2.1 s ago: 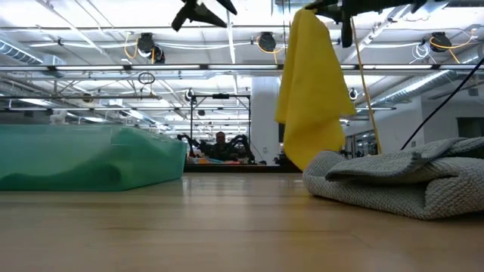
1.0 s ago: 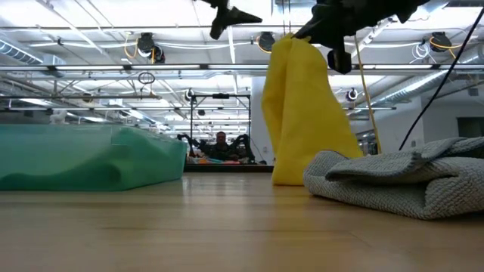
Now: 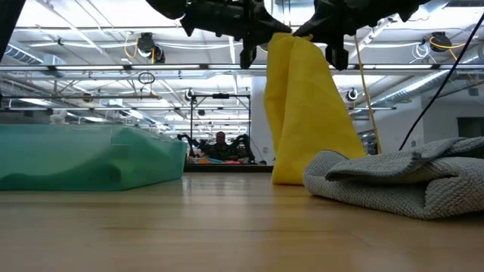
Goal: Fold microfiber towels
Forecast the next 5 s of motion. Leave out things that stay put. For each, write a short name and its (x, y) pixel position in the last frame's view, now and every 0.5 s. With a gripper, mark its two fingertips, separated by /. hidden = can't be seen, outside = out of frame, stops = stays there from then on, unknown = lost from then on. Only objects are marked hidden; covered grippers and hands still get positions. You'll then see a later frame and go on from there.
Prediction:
yellow microfiber towel: (312, 121) (310, 120) (308, 120) (307, 122) (301, 122) (292, 122) (290, 122) (288, 123) (287, 123) stops
robot's left gripper: (291, 33)/(291, 30) (272, 45)/(274, 38) (279, 39)/(286, 17) (283, 58)/(290, 39) (282, 41)/(282, 41) (271, 29)/(271, 29) (272, 27)/(272, 27) (271, 29)/(271, 29) (270, 31)/(271, 30) stops
robot's right gripper: (293, 38)/(293, 40) (294, 41)/(294, 43) (295, 44)/(295, 45) (295, 46)/(296, 47) (295, 48)/(295, 50) (296, 53)/(297, 59) (284, 26)/(286, 40) (283, 30)/(286, 41) (270, 36)/(273, 42) (280, 42)/(285, 47) (279, 37)/(282, 39)

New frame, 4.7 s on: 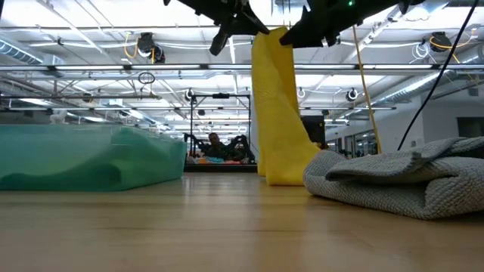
yellow microfiber towel: (284, 122) (283, 122) (290, 118) (318, 125) (328, 133) (323, 140) (318, 140) (316, 96) (314, 42) (331, 73) (349, 104)
robot's left gripper: (269, 34)/(269, 34) (269, 34)/(269, 34) (265, 37)/(268, 32) (247, 84)/(256, 74) (293, 55)/(299, 46) (337, 123)/(352, 116) (337, 162)/(348, 164) (324, 149)/(325, 149) outside (248, 96)/(248, 96) (244, 102)/(248, 94)
robot's right gripper: (280, 44)/(285, 47) (279, 38)/(281, 39) (282, 30)/(282, 30) (328, 41)/(328, 41) (323, 55)/(323, 55) (320, 71)/(320, 71) (311, 68)/(311, 68) (312, 66)/(312, 67) (363, 27)/(363, 27) (382, 17)/(382, 17) (371, 32)/(371, 32)

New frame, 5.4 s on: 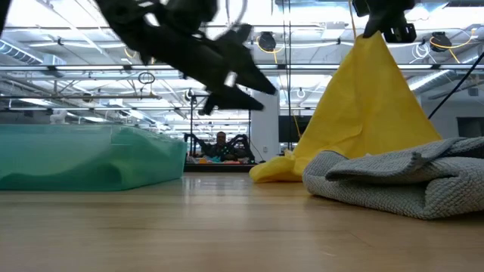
yellow microfiber towel: (363, 128) (363, 128) (352, 98) (340, 68) (329, 38) (304, 116) (320, 108) (300, 146) (286, 156) (276, 155) (267, 155)
robot's left gripper: (263, 107)/(274, 91) (285, 154)/(301, 147) (297, 150)/(299, 149) (289, 80)/(289, 80) outside (222, 48)/(222, 48) outside (230, 106)/(230, 105) (236, 119)/(236, 119) (246, 103)/(246, 103) (246, 105)/(246, 105)
robot's right gripper: (366, 40)/(366, 40) (365, 38)/(365, 38) (356, 35)/(356, 35) (361, 38)/(361, 38) outside (351, 32)/(351, 32) outside (349, 97)/(349, 97) (337, 133)/(337, 133) (340, 139)/(340, 139) (339, 144)/(340, 145)

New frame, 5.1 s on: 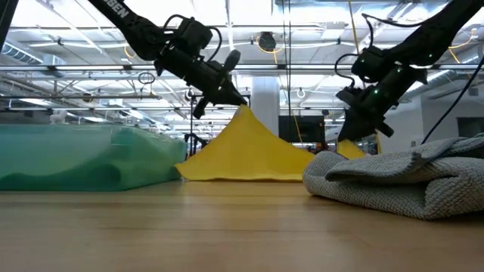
yellow microfiber towel: (265, 155) (257, 152) (254, 148) (255, 145) (258, 143) (262, 142) (270, 143) (277, 143) (278, 144) (278, 145) (275, 109)
robot's left gripper: (247, 105)/(247, 104) (251, 99)/(251, 99) (258, 88)/(258, 87) (264, 84)/(264, 84) (264, 76)/(264, 76) (261, 87)/(265, 81) (242, 116)/(256, 105) (218, 143)/(226, 139) (217, 165)/(221, 162) (216, 172)/(217, 172) (225, 79)/(225, 78)
robot's right gripper: (339, 141)/(342, 143) (311, 85)/(316, 91) (271, 71)/(270, 80) (266, 74)/(263, 83) (261, 83)/(259, 89) (262, 89)/(262, 89) (273, 86)/(273, 86) (276, 87)/(276, 87) (276, 87)/(276, 87) (276, 88)/(276, 88) (287, 62)/(287, 62)

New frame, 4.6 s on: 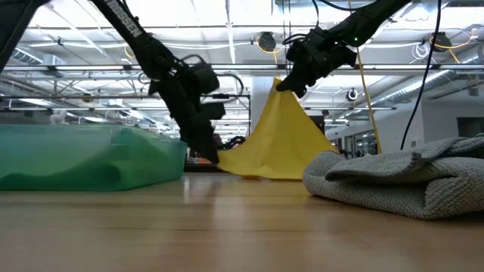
yellow microfiber towel: (278, 146) (274, 99) (271, 53) (304, 104) (286, 147) (282, 157) (278, 165) (279, 165) (281, 164) (286, 161) (293, 157)
robot's left gripper: (217, 164)/(217, 164) (222, 58)/(222, 58) outside (221, 65)/(221, 65) (234, 107)/(234, 107) (237, 127)/(237, 127) (239, 138)/(239, 137) (239, 138)/(239, 138) (237, 140)/(237, 139) (238, 136)/(238, 136) (230, 135)/(230, 134)
robot's right gripper: (276, 90)/(276, 90) (293, 49)/(293, 49) outside (315, 28)/(315, 28) (325, 111)/(325, 111) (342, 138)/(346, 141) (353, 117)/(352, 125) (364, 157)/(357, 158) (357, 173)/(354, 172) (350, 149)/(350, 149) (358, 125)/(358, 125)

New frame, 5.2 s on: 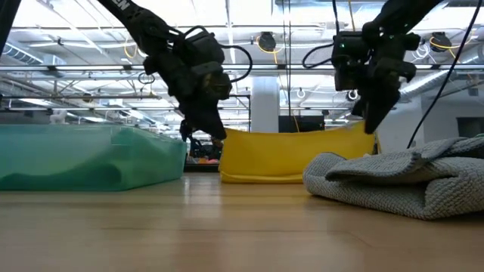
yellow microfiber towel: (295, 156) (296, 155) (295, 155) (287, 150) (282, 144) (284, 140) (268, 138) (270, 146) (269, 154) (265, 151) (263, 149)
robot's left gripper: (224, 138)/(224, 138) (217, 141)/(218, 141) (223, 140)/(224, 139) (236, 108)/(236, 108) (233, 109)/(233, 109) (236, 108)/(236, 108) (226, 96)/(226, 96) (221, 121)/(221, 121) (205, 142)/(205, 142) (210, 119)/(210, 119) (213, 119)/(213, 119)
robot's right gripper: (367, 134)/(367, 134) (380, 133)/(380, 133) (378, 139)/(378, 139) (341, 122)/(341, 122) (338, 116)/(338, 116) (350, 115)/(350, 115) (320, 103)/(320, 103) (330, 123)/(330, 123) (327, 135)/(327, 135) (324, 138)/(324, 138) (320, 130)/(320, 130)

